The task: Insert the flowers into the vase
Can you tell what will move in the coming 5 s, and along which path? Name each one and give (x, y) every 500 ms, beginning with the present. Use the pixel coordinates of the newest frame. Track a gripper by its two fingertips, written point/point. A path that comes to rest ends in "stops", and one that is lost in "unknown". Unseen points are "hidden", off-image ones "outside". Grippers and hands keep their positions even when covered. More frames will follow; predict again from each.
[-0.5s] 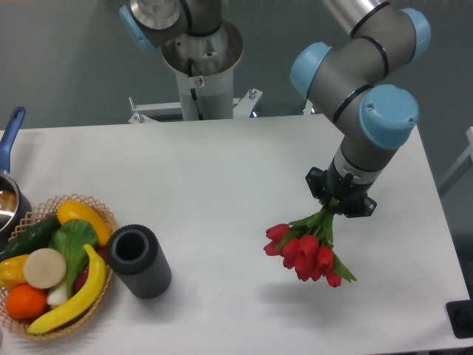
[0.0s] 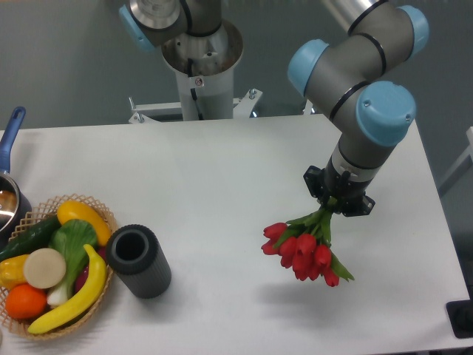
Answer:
red tulip bouquet: (307, 246) (277, 257) (248, 269) (173, 241) (98, 212) (78, 201) (64, 213) (58, 219) (62, 221) (68, 225) (74, 233)
gripper: (326, 209)/(326, 209) (311, 220)/(311, 220) (265, 243)/(265, 243) (194, 231)/(194, 231) (128, 224)/(128, 224) (105, 221)/(105, 221) (90, 235)/(90, 234) (84, 237)/(83, 234) (89, 238)/(88, 235) (94, 242)/(92, 238) (102, 250)/(97, 240)

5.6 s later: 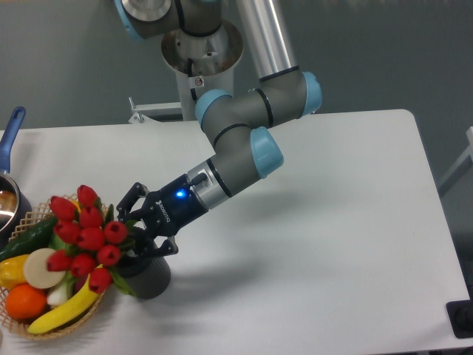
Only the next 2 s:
red tulip bouquet: (91, 241) (114, 244) (119, 245) stops
gripper: (119, 259)/(107, 235) (138, 264)/(116, 222) (157, 252)/(131, 211) (224, 235)/(188, 202) (318, 229)/(273, 210)

